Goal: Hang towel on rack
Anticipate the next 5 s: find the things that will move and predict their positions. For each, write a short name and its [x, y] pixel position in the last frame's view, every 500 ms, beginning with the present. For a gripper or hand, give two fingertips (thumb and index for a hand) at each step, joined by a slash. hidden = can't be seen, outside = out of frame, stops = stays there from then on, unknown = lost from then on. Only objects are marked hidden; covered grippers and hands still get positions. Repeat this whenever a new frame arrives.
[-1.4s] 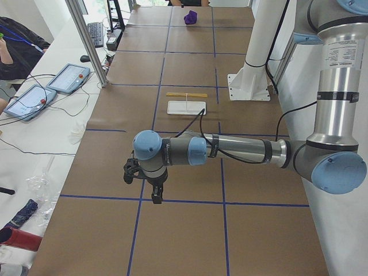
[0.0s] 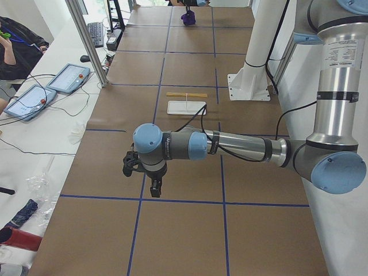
purple towel: [189, 18] [175, 9] [169, 21] [165, 36] [162, 46] hidden hidden hidden hidden hidden [166, 55]
hand on the left: [8, 39]/[3, 36] [22, 39]/[17, 39] [23, 44]/[20, 45] [22, 49]/[22, 52] [22, 51]/[24, 54] [24, 47]/[26, 50] [25, 44]/[28, 47] stops
hand on the right: [41, 49]/[44, 53] [35, 45]/[40, 50] [31, 48]/[36, 54] [27, 52]/[32, 58] [25, 54]/[30, 61] [25, 56]/[31, 62] stops
robot's left gripper: [159, 193]/[162, 172] [155, 187]/[159, 167] [142, 174]/[149, 155] [138, 148]/[144, 130] [141, 117]/[143, 99] [144, 83]/[140, 65] [156, 64]/[149, 48] [164, 53]/[155, 39] [167, 52]/[159, 39] [168, 50]/[162, 40] [165, 46]/[165, 45]
robot's right gripper: [187, 19]/[187, 18] [170, 6]/[170, 5] [156, 7]/[156, 6] [154, 26]/[155, 26] [165, 45]/[165, 45] [165, 45]/[165, 45] [167, 47]/[167, 47] stops

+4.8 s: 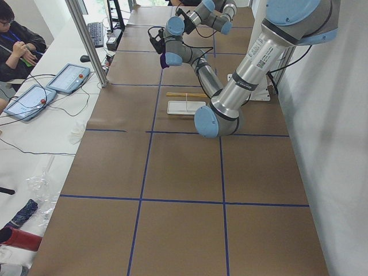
purple towel: [166, 55] [166, 55] [168, 59] [170, 64] [173, 68] [177, 72] [182, 76] [184, 81] [183, 88] [182, 95] [181, 101]
robot's left gripper: [166, 47]/[164, 44] [167, 46]/[166, 45] [168, 45]/[167, 44] [168, 44]/[168, 44] [171, 44]/[170, 44] [176, 50]/[176, 49] [181, 58]/[181, 58] [179, 75]/[179, 75] [178, 95]/[177, 95] [176, 102]/[176, 100] [177, 109]/[173, 99]
robot's right gripper: [168, 46]/[168, 46] [169, 45]/[168, 45] [170, 44]/[170, 44] [178, 39]/[176, 39] [179, 31]/[178, 30] [171, 21]/[170, 18] [171, 20]/[170, 15] [174, 17]/[173, 12] [175, 16]/[174, 10] stops

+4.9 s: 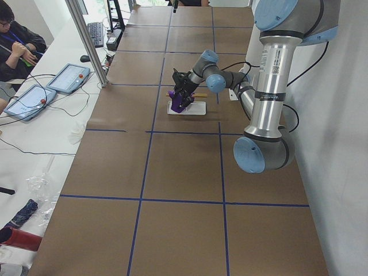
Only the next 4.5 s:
hand on the left: [22, 45]/[26, 48] [22, 45]/[26, 48] [22, 45]/[26, 48] [22, 45]/[26, 48] [22, 45]/[26, 48] [22, 45]/[26, 48] [22, 45]/[26, 48] [23, 44]/[27, 48] [26, 44]/[30, 48] [29, 48]/[34, 51]
robot's left gripper: [177, 108]/[173, 100] [174, 112]/[171, 101] [154, 122]/[156, 112] [142, 151]/[148, 137] [152, 186]/[158, 168] [161, 204]/[165, 184] stops
robot's right gripper: [174, 14]/[174, 9] [176, 12]/[175, 7] [180, 10]/[178, 4] [183, 9]/[183, 4] [184, 8]/[183, 4] [185, 9]/[185, 6] [185, 8]/[185, 5] [183, 4]/[183, 1] stops

